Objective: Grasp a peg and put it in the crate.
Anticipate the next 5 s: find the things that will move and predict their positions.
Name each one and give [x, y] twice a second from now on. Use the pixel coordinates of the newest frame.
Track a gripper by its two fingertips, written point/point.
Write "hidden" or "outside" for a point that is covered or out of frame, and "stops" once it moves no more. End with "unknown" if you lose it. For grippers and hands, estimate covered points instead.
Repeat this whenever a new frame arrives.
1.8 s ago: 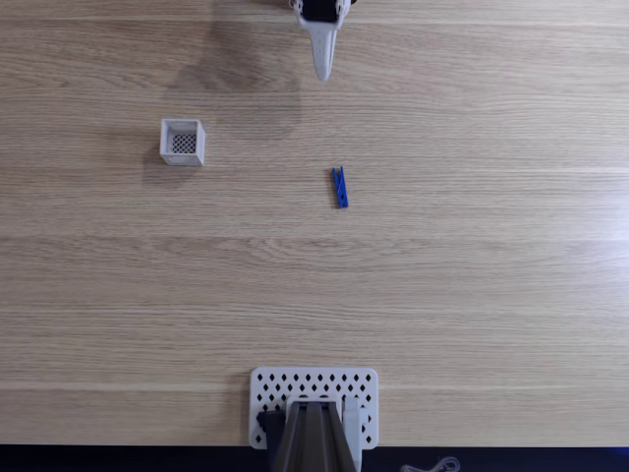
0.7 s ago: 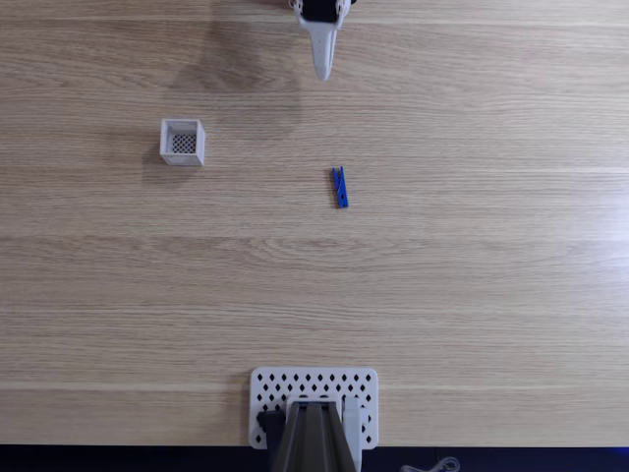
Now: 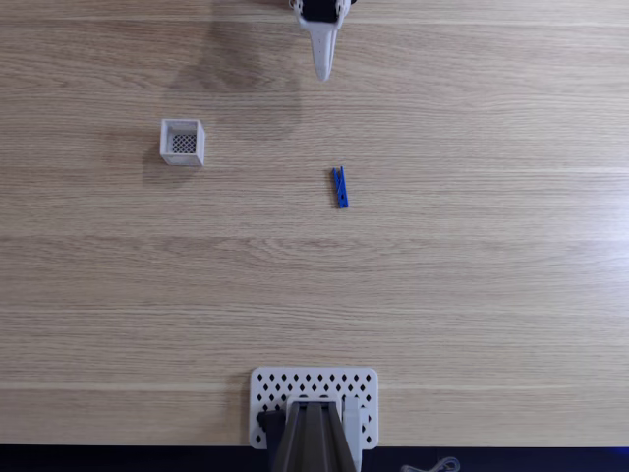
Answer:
gripper: [324, 81]/[324, 81] [324, 81]/[324, 81] [324, 81]/[324, 81] [324, 81]/[324, 81] [324, 81]/[324, 81] [325, 80]/[325, 80] [330, 88]/[330, 88] [334, 138]/[335, 138] [336, 152]/[336, 152] [335, 152]/[335, 152] [340, 167]/[358, 165]

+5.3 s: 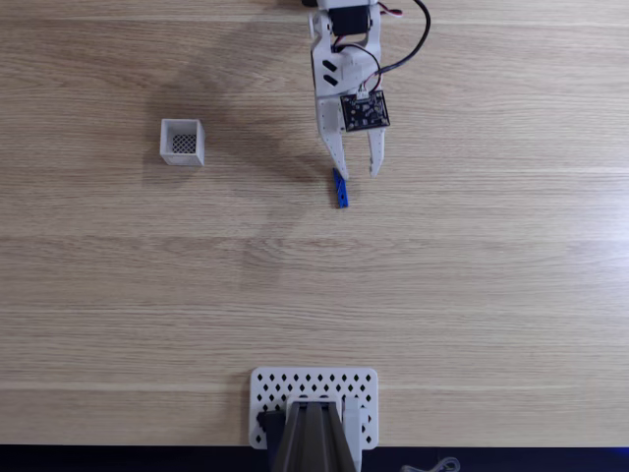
blue clothes peg: [340, 188] [340, 188] [340, 188] [340, 188] [340, 188] [340, 188] [340, 188] [337, 190] [285, 188] [208, 162] [165, 146]
gripper: [349, 177]/[367, 175] [329, 182]/[348, 181] [330, 182]/[348, 181] [334, 182]/[352, 181] [334, 180]/[352, 179] [333, 173]/[349, 172] [333, 176]/[349, 175] [334, 177]/[338, 177] [289, 184]/[294, 184] [208, 145]/[213, 147] [173, 136]/[177, 138]

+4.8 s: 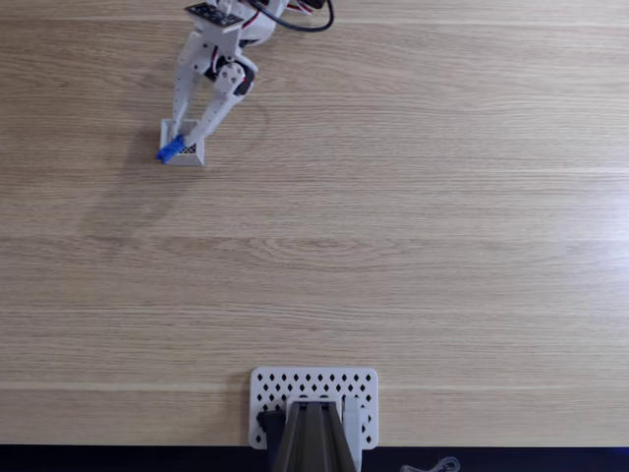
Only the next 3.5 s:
blue clothes peg: [171, 148] [157, 143] [164, 150] [177, 142] stops
gripper: [181, 139]/[185, 141] [169, 133]/[173, 136] [168, 134]/[177, 140] [166, 130]/[167, 131] [221, 118]/[221, 118] [300, 113]/[300, 113] [325, 102]/[325, 102] [325, 96]/[325, 96]

